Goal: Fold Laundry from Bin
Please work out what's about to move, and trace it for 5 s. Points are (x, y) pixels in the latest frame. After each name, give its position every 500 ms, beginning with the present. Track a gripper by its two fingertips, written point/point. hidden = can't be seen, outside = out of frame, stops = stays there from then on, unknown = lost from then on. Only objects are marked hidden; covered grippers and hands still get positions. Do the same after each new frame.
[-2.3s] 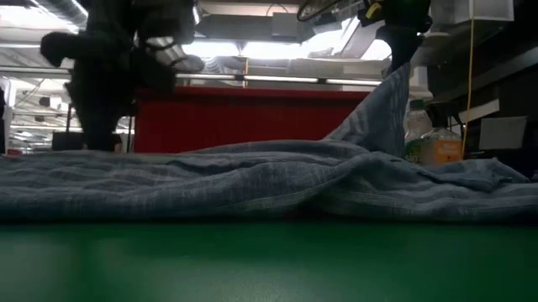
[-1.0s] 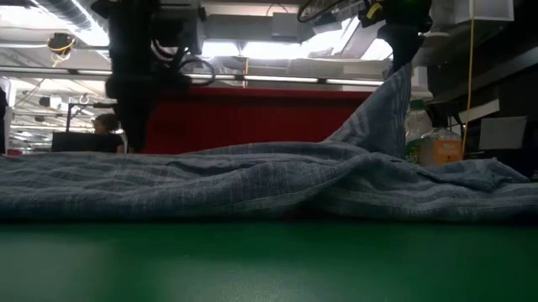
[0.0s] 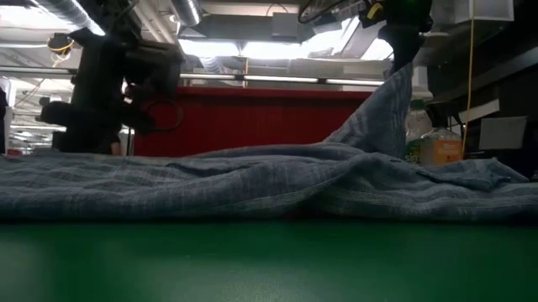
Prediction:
blue striped garment: (282, 178) (276, 174) (273, 167) (276, 166) (272, 173) (269, 180) stops
robot's left gripper: (77, 183)/(74, 184) (82, 148)/(82, 148) (70, 113)/(70, 113) (4, 97)/(4, 97) outside outside outside outside (43, 114)/(35, 112) (93, 115)/(89, 112) (99, 113)/(96, 110)
robot's right gripper: (402, 73)/(402, 73) (410, 56)/(410, 56) (449, 15)/(449, 15) outside outside outside outside outside (404, 52)/(400, 69) (324, 114)/(324, 122) (324, 147)/(323, 149)

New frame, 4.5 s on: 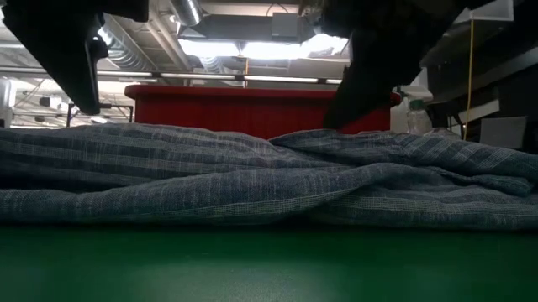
blue striped garment: (266, 178) (266, 179) (286, 172) (276, 178) (271, 181) (271, 181) (271, 181) (271, 181) (271, 181) (270, 180) (270, 176)
robot's left gripper: (93, 115)/(89, 112) (99, 113)/(96, 110) (36, 173)/(23, 175) outside (104, 123)/(103, 122) (134, 136)/(127, 137) (146, 140)/(138, 137) (138, 167)/(129, 164) (109, 189)/(99, 187) (98, 160)/(98, 160) (106, 109)/(106, 109)
robot's right gripper: (324, 114)/(324, 122) (324, 147)/(323, 149) (371, 116)/(370, 117) (439, 160)/(438, 160) (439, 160)/(437, 160) (439, 160)/(437, 160) (439, 160)/(437, 160) (439, 160)/(437, 160) (438, 160)/(437, 160) (430, 159)/(429, 159) (328, 106)/(328, 106)

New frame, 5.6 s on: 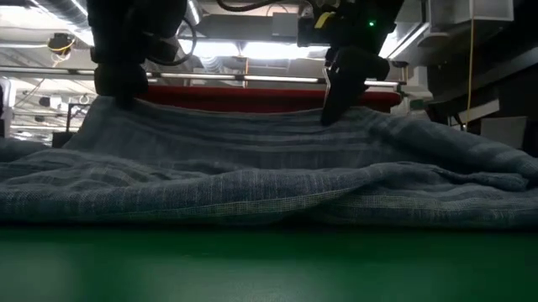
blue striped garment: (269, 171) (262, 167) (256, 157) (258, 151) (264, 158) (272, 173) (276, 179) stops
robot's left gripper: (126, 107)/(126, 107) (58, 114)/(58, 114) outside outside outside outside (33, 120)/(13, 109) (23, 150)/(2, 146) (32, 147)/(12, 141) stops
robot's right gripper: (325, 118)/(325, 118) (352, 112)/(351, 112) (383, 86)/(382, 87) (411, 71)/(410, 72) (412, 70)/(408, 73) (431, 61)/(399, 85) (517, 109)/(480, 119) outside outside outside outside

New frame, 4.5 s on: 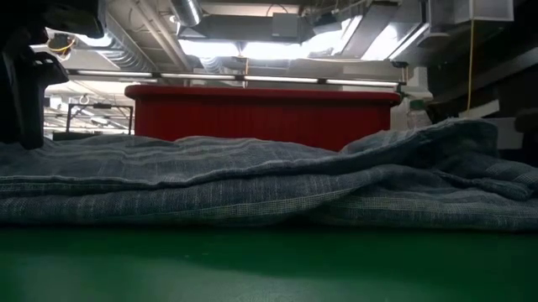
blue striped garment: (276, 180) (277, 180) (284, 176) (291, 172) (290, 173) (290, 173) (290, 173) (291, 172) (296, 168) (302, 163) (302, 162)
robot's left gripper: (32, 147)/(12, 141) (32, 147)/(12, 141) (32, 147)/(12, 141) (35, 146)/(16, 140) (248, 40)/(257, 18) (362, 42)/(377, 17) (475, 42)/(509, 15) (496, 80)/(532, 63) (530, 37)/(530, 37) (454, 23)/(454, 23) (438, 41)/(438, 41)

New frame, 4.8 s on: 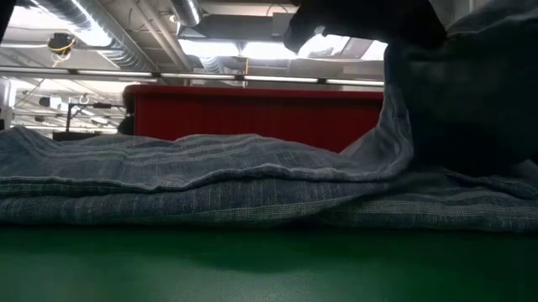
blue striped garment: (307, 159) (294, 167) (281, 175) (276, 180) (272, 180) stops
robot's left gripper: (438, 39)/(438, 39) (418, 78)/(418, 78) (374, 129)/(374, 129) (367, 136)/(379, 130) (394, 106)/(418, 96) (385, 122)/(401, 117) (367, 73)/(376, 66) (363, 76)/(372, 70) (362, 78)/(371, 72) (312, 51)/(316, 44) (185, 44)/(182, 35)
robot's right gripper: outside outside (509, 98)/(508, 98) (481, 119)/(480, 119) (472, 120)/(460, 115) (506, 119)/(485, 115) (518, 106)/(477, 106) (480, 141)/(451, 135) (444, 138)/(442, 137) (364, 126)/(364, 126) (336, 138)/(335, 138)

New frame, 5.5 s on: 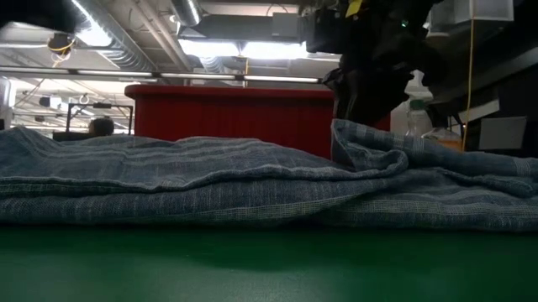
blue striped garment: (271, 181) (271, 181) (271, 181) (271, 181) (271, 181) (272, 180) (285, 172) (307, 159) (336, 149) (399, 147) (439, 158)
robot's left gripper: outside outside outside outside outside outside outside (102, 2)/(102, 2) outside outside outside
robot's right gripper: (341, 140)/(333, 138) (313, 93)/(307, 96) (314, 92)/(308, 96) (316, 91)/(309, 96) (317, 90)/(310, 96) (319, 90)/(311, 95) (383, 47)/(364, 58) (479, 25)/(439, 41) (516, 18)/(475, 38) outside outside

